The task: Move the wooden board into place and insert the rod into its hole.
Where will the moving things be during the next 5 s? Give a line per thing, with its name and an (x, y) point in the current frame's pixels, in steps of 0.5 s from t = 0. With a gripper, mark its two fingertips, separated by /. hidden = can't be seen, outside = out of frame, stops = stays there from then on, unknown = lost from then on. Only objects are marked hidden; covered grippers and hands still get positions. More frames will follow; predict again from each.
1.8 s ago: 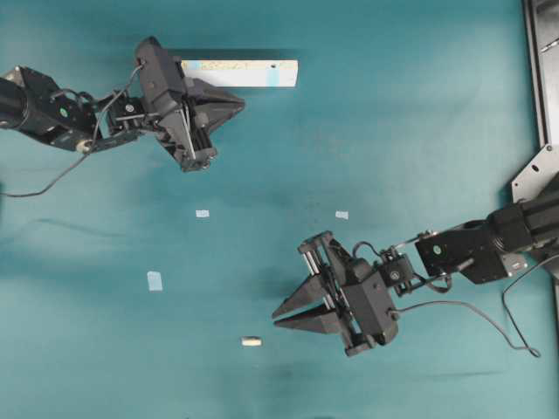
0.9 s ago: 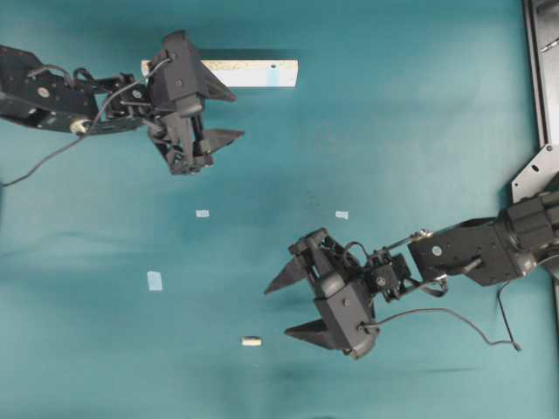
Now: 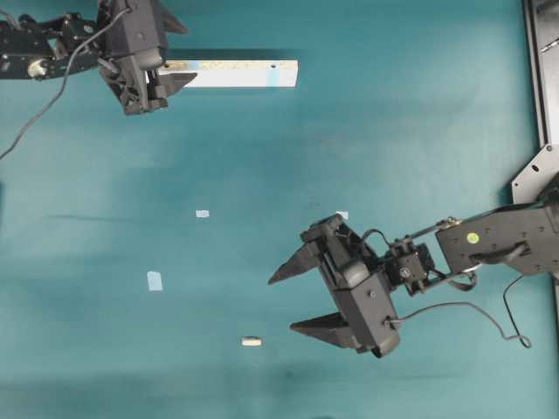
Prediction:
white wooden board: (219, 73) (219, 73) (219, 73) (220, 78) (225, 66) (265, 107) (321, 150) (364, 190) (373, 205) stops
robot's left gripper: (183, 23)/(197, 81) (196, 31)/(208, 86) (201, 53)/(210, 105) (205, 72)/(208, 88) (207, 62)/(210, 79) (242, 105)/(244, 122) (297, 157)/(299, 173) (339, 184)/(340, 201) (354, 202)/(356, 218) (353, 203)/(354, 219) (352, 194)/(355, 228)
robot's right gripper: (297, 341)/(271, 280) (295, 339)/(269, 274) (297, 338)/(271, 274) (294, 337)/(268, 272) (303, 333)/(277, 265) (312, 330)/(286, 259) (315, 328)/(288, 256) (316, 328)/(289, 255) (316, 328)/(289, 255) stops

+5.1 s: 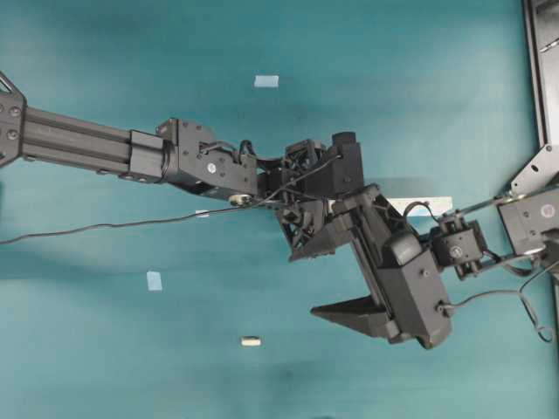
robot's left gripper: (352, 196)/(355, 227) (322, 195)/(325, 226) (313, 201)/(315, 231) (305, 203)/(307, 234) (302, 202)/(304, 231) (299, 199)/(300, 229) stops
robot's right gripper: (321, 326)/(294, 255) (322, 326)/(296, 254) (328, 322)/(303, 252) (324, 335)/(304, 265) (279, 360)/(274, 295) (251, 370)/(252, 315) (242, 369)/(244, 318) (236, 370)/(240, 322) (238, 364)/(241, 328) stops

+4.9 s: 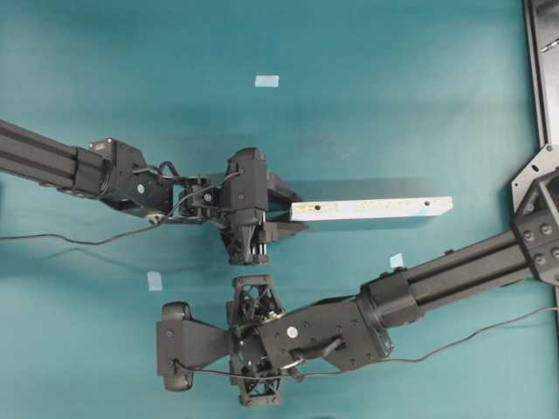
short wooden rod: hidden hidden hidden hidden hidden hidden hidden (272, 237) (318, 195) (329, 186) (325, 194)
robot's left gripper: (298, 199)/(300, 228) (298, 199)/(300, 228) (298, 199)/(300, 228) (298, 199)/(300, 228) (298, 199)/(300, 228) (298, 199)/(300, 228) (298, 199)/(300, 228) (301, 198)/(303, 227) (301, 192)/(304, 221) (305, 208)/(306, 223) (306, 212)/(307, 228)
robot's right gripper: (237, 364)/(240, 329) (237, 361)/(240, 333) (239, 355)/(241, 341) (241, 352)/(242, 345) (236, 338)/(236, 331) (209, 329)/(209, 321) (217, 305)/(217, 297) (277, 242)/(276, 234) (322, 192)/(321, 184) (336, 184)/(336, 177) (328, 192)/(327, 185)

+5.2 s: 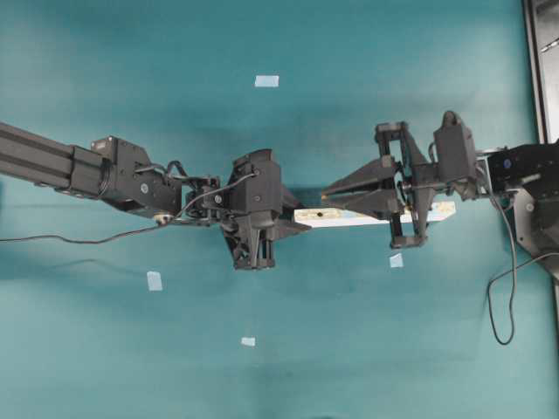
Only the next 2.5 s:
short wooden rod: (324, 196) (318, 212) (312, 211) (315, 211) (320, 211) (320, 213)
robot's right gripper: (327, 199)/(326, 192) (320, 214)/(319, 208) (315, 212)/(314, 206) (319, 213)/(318, 207) (325, 214)/(324, 208) (330, 217)/(329, 211)

